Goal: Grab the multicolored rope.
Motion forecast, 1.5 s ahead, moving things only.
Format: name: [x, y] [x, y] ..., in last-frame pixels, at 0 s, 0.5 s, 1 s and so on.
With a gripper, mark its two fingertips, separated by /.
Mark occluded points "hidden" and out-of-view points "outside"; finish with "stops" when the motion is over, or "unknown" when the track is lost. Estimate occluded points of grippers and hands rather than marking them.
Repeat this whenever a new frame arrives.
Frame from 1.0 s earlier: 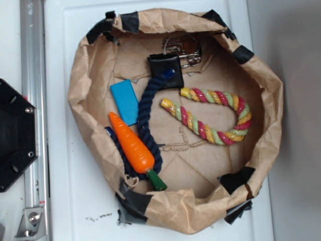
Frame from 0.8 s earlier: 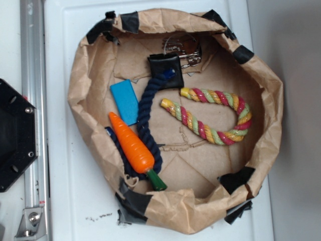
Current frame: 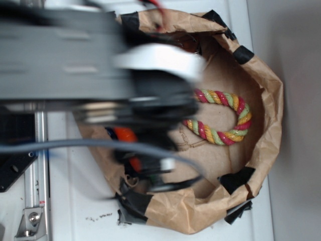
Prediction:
black robot gripper: [146, 147]/[150, 68] [202, 144]/[206, 78] [220, 156]/[224, 100] [221, 156]/[225, 107]

